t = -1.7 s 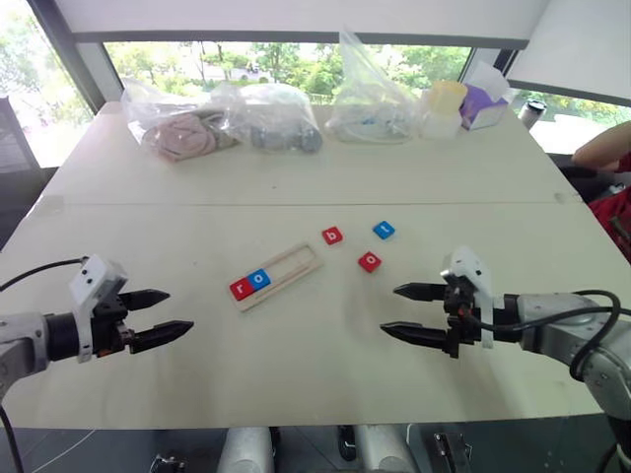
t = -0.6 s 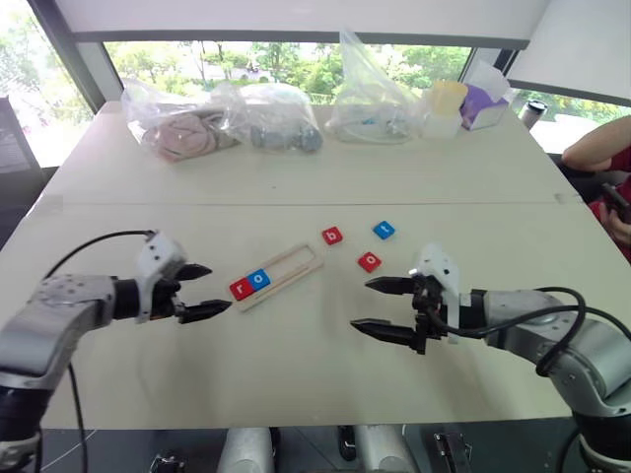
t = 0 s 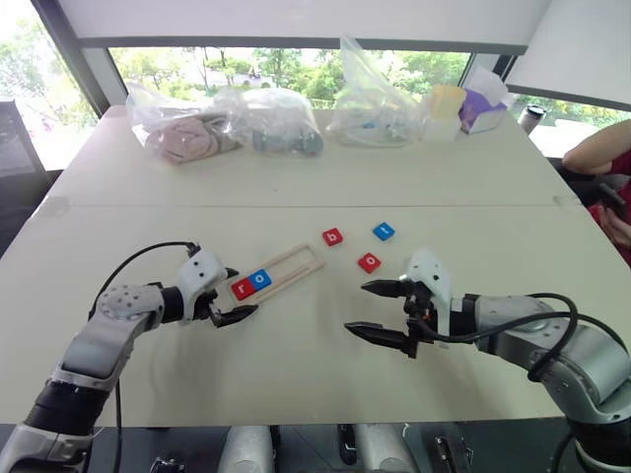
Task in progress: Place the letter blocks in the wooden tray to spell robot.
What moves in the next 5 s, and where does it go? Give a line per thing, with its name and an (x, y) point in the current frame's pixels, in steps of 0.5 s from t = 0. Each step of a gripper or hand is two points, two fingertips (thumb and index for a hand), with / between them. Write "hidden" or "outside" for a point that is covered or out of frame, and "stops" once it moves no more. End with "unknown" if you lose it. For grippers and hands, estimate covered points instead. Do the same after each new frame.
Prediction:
wooden tray: (275, 277) (277, 288) (286, 296) (292, 301) (287, 306) stops
red letter r block: (243, 289) (241, 291) (248, 293) (255, 298) (248, 306) (248, 307) (247, 306) (247, 307) (245, 307) (248, 306) (250, 305)
blue letter o block: (260, 280) (262, 287) (270, 292) (277, 297) (271, 303) (270, 304) (269, 303) (269, 303) (268, 303) (271, 303) (273, 303)
red letter b block: (332, 236) (332, 237) (333, 238) (330, 237) (324, 237) (324, 237) (359, 239) (411, 262) (404, 288) stops
left gripper: (239, 273)/(258, 306) (242, 276)/(250, 312) (253, 277)/(251, 316) (252, 282)/(246, 323) (213, 266)/(214, 306) (188, 234)/(205, 271) (221, 246)/(238, 285) (262, 252)/(273, 294) (268, 252)/(276, 293) (266, 260)/(275, 300) (259, 274)/(271, 314)
right gripper: (361, 287)/(344, 325) (365, 284)/(347, 321) (367, 281)/(348, 318) (365, 258)/(341, 290) (345, 221)/(321, 245) (319, 220)/(306, 238) (356, 230)/(347, 239) (411, 252)/(400, 262) (406, 273)/(388, 283) (408, 265)/(381, 283) (410, 268)/(391, 295)
person's hand: (608, 210)/(598, 206) (607, 212)/(597, 208) (608, 214)/(599, 211) (606, 211)/(597, 208) (600, 205)/(591, 201) (601, 206)/(591, 202) (599, 206)/(589, 202) (600, 205)/(590, 201) (596, 204)/(587, 200) (600, 205)/(591, 201) (603, 206)/(595, 202)

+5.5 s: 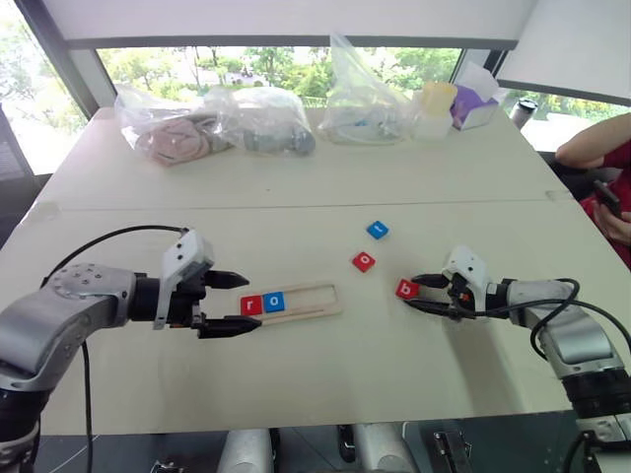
red letter b block: (407, 290) (363, 290) (307, 291) (292, 295) stops
red letter o block: (363, 262) hidden hidden (358, 259) hidden (362, 260) (360, 260) (371, 262) (409, 279) (409, 293) (412, 294)
left gripper: (249, 282)/(262, 322) (232, 286)/(247, 327) (212, 292)/(228, 332) (210, 289)/(225, 328) (212, 286)/(228, 326) (236, 267)/(251, 306) (252, 259)/(269, 296) (267, 256)/(285, 293) (284, 260)/(298, 301) (287, 260)/(298, 302) (285, 269)/(294, 314)
right gripper: (411, 279)/(403, 301) (366, 280)/(361, 300) (309, 280)/(307, 302) (293, 282)/(293, 306) (286, 267)/(287, 307) (350, 234)/(329, 262) (365, 239)/(344, 257) (374, 254)/(361, 265) (409, 267)/(395, 279) (410, 277)/(385, 290) (413, 276)/(396, 302)

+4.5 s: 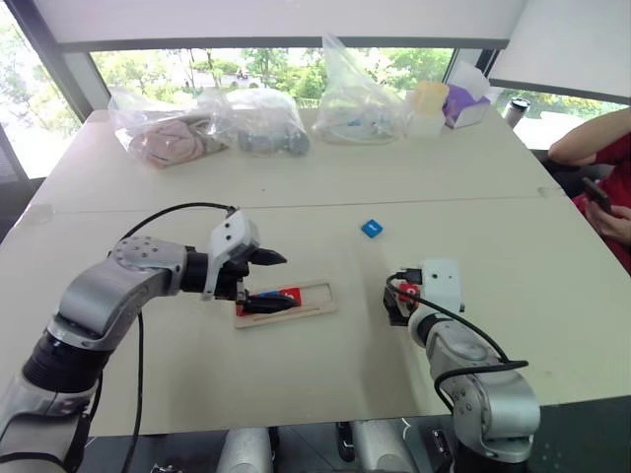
red letter o block: (409, 293) (412, 294) (414, 296) (379, 294) (344, 293) (315, 292) (312, 294) (311, 295) stops
blue letter t block: (371, 229) (375, 229) (378, 230) (376, 230) (375, 230) (374, 230) (374, 230) (375, 230) (377, 227) (385, 237) (399, 276)
left gripper: (287, 260)/(298, 302) (285, 269)/(294, 314) (282, 278)/(290, 325) (268, 280)/(278, 326) (255, 283)/(265, 327) (244, 284)/(256, 328) (247, 277)/(260, 319) (258, 234)/(280, 272) (268, 227)/(291, 263) (282, 224)/(305, 261) (308, 247)/(322, 292)
right gripper: (410, 277)/(385, 290) (413, 276)/(396, 302) (416, 276)/(405, 312) (380, 278)/(373, 309) (344, 280)/(340, 306) (313, 280)/(314, 306) (319, 258)/(320, 301) (382, 201)/(355, 225) (381, 209)/(363, 225) (386, 228)/(374, 237) (402, 263)/(380, 269)

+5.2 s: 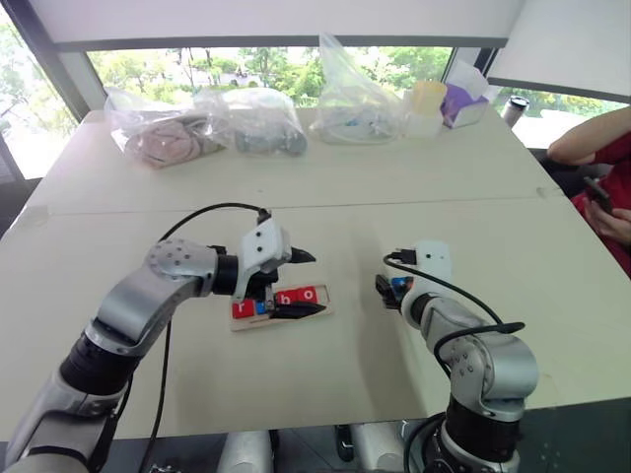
blue letter t block: (400, 287) (404, 291) (404, 289) (366, 284) (335, 284) (330, 292) (322, 293) (318, 294) stops
left gripper: (317, 259)/(326, 307) (308, 272)/(312, 322) (299, 275)/(308, 324) (270, 273)/(280, 318) (246, 273)/(257, 316) (248, 280)/(260, 323) (251, 277)/(263, 319) stops
right gripper: (405, 271)/(378, 276) (426, 222)/(395, 251) (403, 267)/(398, 305) (363, 269)/(361, 298) (330, 273)/(330, 296) (324, 281)/(326, 303) (317, 283)/(317, 304) (311, 276)/(311, 302) (315, 248)/(314, 290) (338, 249)/(331, 290) (333, 248)/(326, 289)

